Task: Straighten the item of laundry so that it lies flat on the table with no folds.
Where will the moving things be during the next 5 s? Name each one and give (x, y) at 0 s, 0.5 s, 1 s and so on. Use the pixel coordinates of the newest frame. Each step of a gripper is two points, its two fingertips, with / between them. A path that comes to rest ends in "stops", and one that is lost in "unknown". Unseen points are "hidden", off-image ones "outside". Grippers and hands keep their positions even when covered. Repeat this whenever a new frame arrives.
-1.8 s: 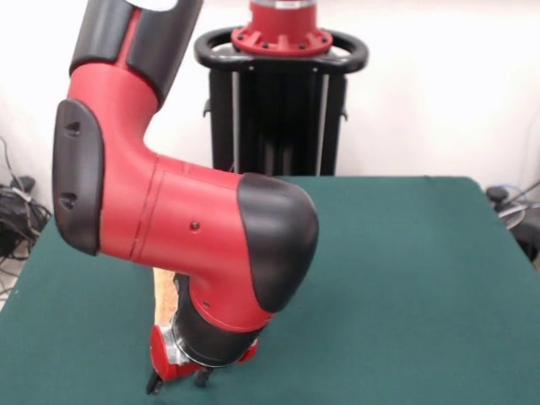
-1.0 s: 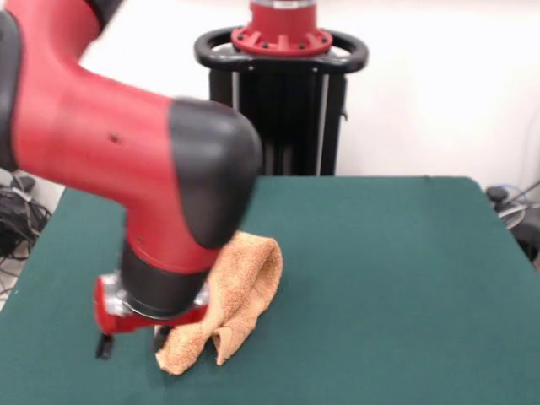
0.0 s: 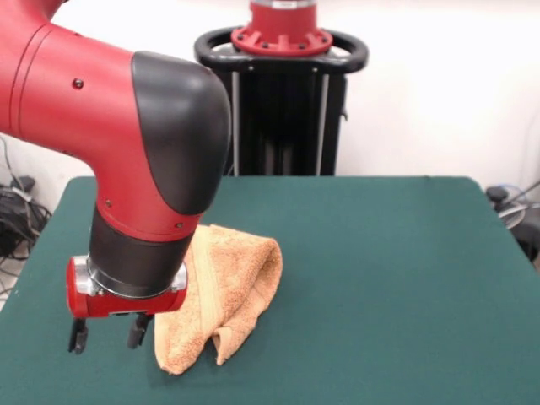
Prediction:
gripper: (133, 344)/(95, 349) (140, 348)/(103, 354) (131, 346)/(96, 352) (116, 335)/(82, 341) (106, 325)/(74, 331) (109, 319)/(75, 324) (137, 298)/(101, 301) (152, 289)/(116, 293) (169, 286)/(135, 291) (176, 289)/(143, 295) (189, 294)/(158, 301)

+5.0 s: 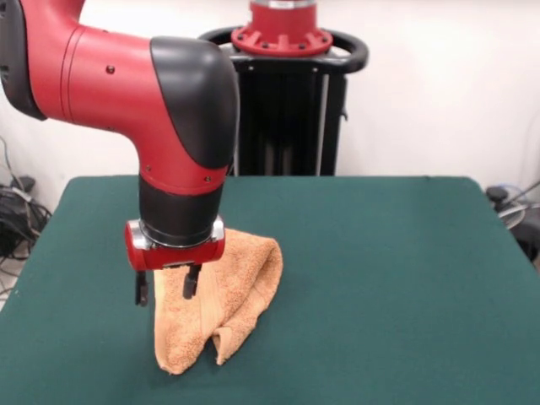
gripper: (190, 295)/(159, 302) (197, 298)/(167, 305) (204, 301)/(175, 309) (212, 306)/(183, 314) (233, 317)/(204, 326) (241, 322)/(212, 332) (244, 325)/(214, 334) (246, 335)/(215, 345) (260, 347)/(230, 357) (277, 349)/(247, 360) (277, 349)/(247, 360)

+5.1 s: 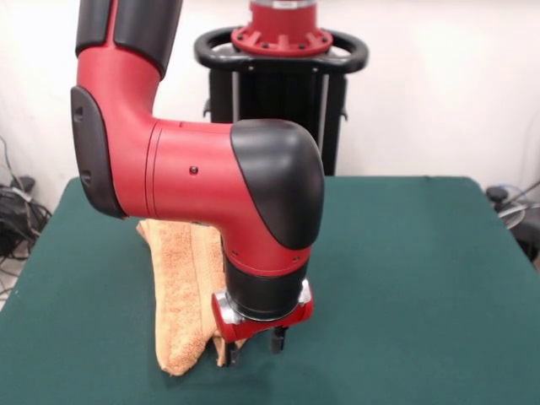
gripper: (277, 349)/(247, 360) (277, 349)/(247, 360) (277, 352)/(247, 363) (277, 370)/(246, 380) (269, 369)/(238, 380) (249, 353)/(217, 363) (219, 322)/(188, 330) (208, 326)/(176, 334) (206, 329)/(173, 336) (204, 338)/(171, 346) (205, 367)/(174, 375)

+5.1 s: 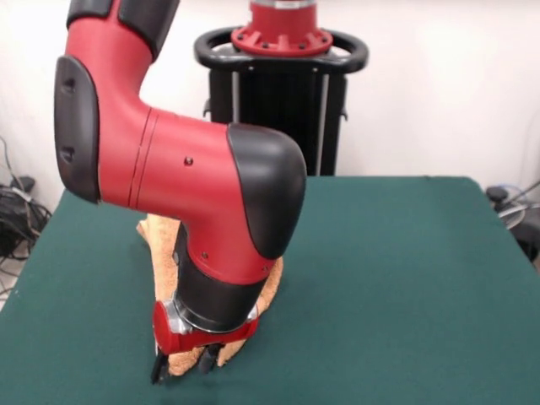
orange towel: (207, 285) (207, 283) (203, 279) (196, 279) (189, 278) (186, 277) (183, 276) stops
gripper: (204, 370)/(173, 378) (203, 354)/(174, 363) (166, 331)/(137, 338) (152, 337)/(125, 343) (135, 347)/(118, 351) (119, 353)/(119, 353) (108, 348)/(108, 348) (102, 343)/(72, 345) (105, 342)/(76, 344) stops

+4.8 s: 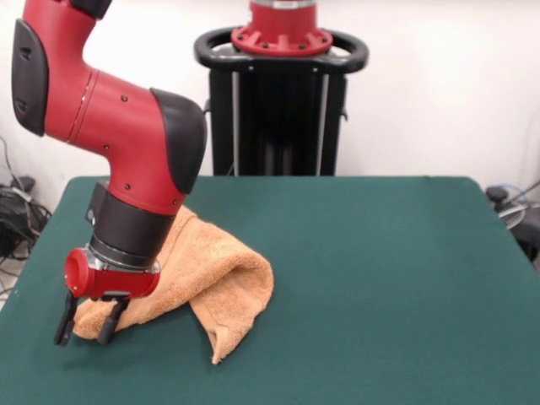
orange towel: (182, 274) (182, 274) (181, 270) (181, 263) (181, 256) (181, 255) (182, 254) (187, 254) (197, 255) (206, 256) (217, 259)
gripper: (105, 340)/(77, 343) (104, 340)/(76, 343) (105, 328)/(82, 333) (95, 291)/(77, 297) (81, 266)/(64, 273) (74, 258)/(56, 266) (77, 254)/(58, 260) (89, 245)/(62, 246) (117, 245)/(91, 248) (153, 250)/(128, 257) (168, 255)/(142, 262)

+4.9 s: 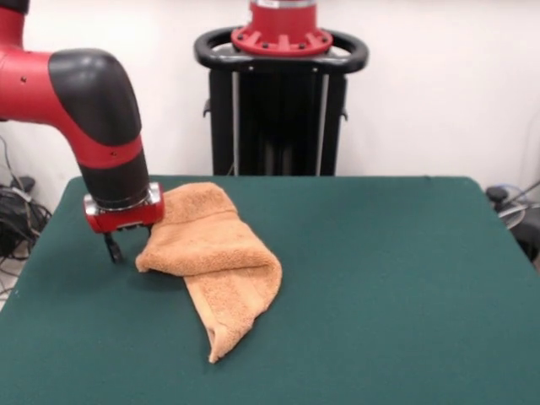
orange towel: (211, 257) (232, 262) (241, 264) (241, 264) (243, 263) (247, 262) (245, 260) (241, 263) stops
gripper: (159, 252)/(133, 259) (186, 257)/(161, 265) (193, 258)/(169, 268) (193, 259)/(169, 268) (195, 257)/(171, 267) (200, 255)/(176, 265) (178, 231)/(160, 241) (161, 220)/(148, 230) (145, 226)/(128, 235) (124, 231)/(102, 236) (128, 234)/(105, 239)

